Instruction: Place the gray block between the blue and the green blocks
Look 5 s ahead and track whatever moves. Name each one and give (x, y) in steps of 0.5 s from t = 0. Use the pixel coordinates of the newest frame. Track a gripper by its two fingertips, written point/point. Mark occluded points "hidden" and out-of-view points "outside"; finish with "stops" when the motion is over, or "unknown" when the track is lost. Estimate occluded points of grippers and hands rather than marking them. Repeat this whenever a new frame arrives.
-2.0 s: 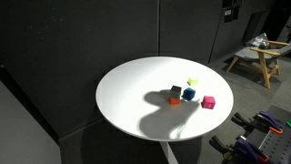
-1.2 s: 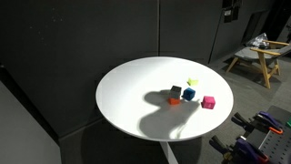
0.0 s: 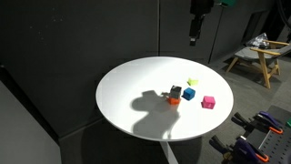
gripper: (198, 39)/(194, 46) (192, 47)/(186, 54) (189, 53)/(183, 60) (189, 53)/(183, 60) (186, 58)/(181, 65) (182, 66)/(178, 73) (181, 73)/(178, 81) (181, 78)/(178, 86) (182, 84)/(178, 92) (182, 86)/(178, 93) (180, 88)/(178, 93)

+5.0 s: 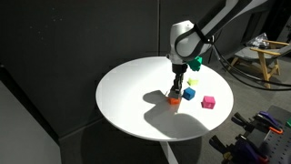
gray block: (176, 92) (175, 90) (177, 81) (183, 72) (191, 68) (191, 72) (190, 75) (190, 77) (190, 78) (190, 80) (189, 87)
gripper: (180, 88)/(178, 93) (180, 85)/(178, 90) (183, 76)/(180, 80) (189, 68)/(184, 72) (198, 65)/(192, 68) (198, 67)/(192, 70) (196, 73)/(190, 75) (196, 75)/(191, 78) stops

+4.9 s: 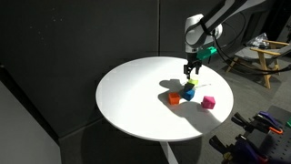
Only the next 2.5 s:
gripper: (197, 74)/(189, 79) (197, 74)/(189, 79) (196, 70)/(187, 75) (199, 64)/(189, 69) (204, 61)/(194, 68) (207, 54)/(198, 61)

